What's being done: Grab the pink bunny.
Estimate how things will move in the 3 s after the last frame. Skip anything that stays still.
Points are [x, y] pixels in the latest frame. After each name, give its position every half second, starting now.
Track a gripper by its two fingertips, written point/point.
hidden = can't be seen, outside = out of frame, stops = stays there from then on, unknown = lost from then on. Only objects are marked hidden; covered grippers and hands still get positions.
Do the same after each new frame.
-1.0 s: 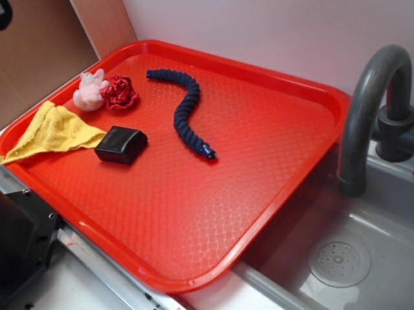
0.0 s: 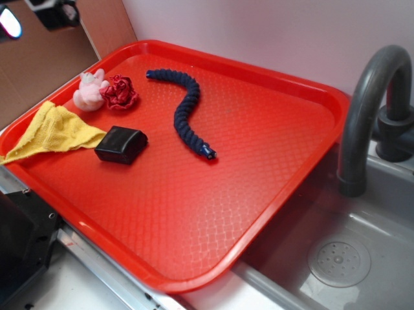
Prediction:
pink plush bunny: [91, 91] [90, 91] [89, 93] [88, 94] [77, 70] [63, 40] [55, 21]
robot's right gripper: [16, 32]/[63, 24] [45, 54]/[89, 43] [61, 71]/[101, 63] [78, 87]/[117, 81] [88, 89]/[117, 85] [75, 67]/[103, 63] outside

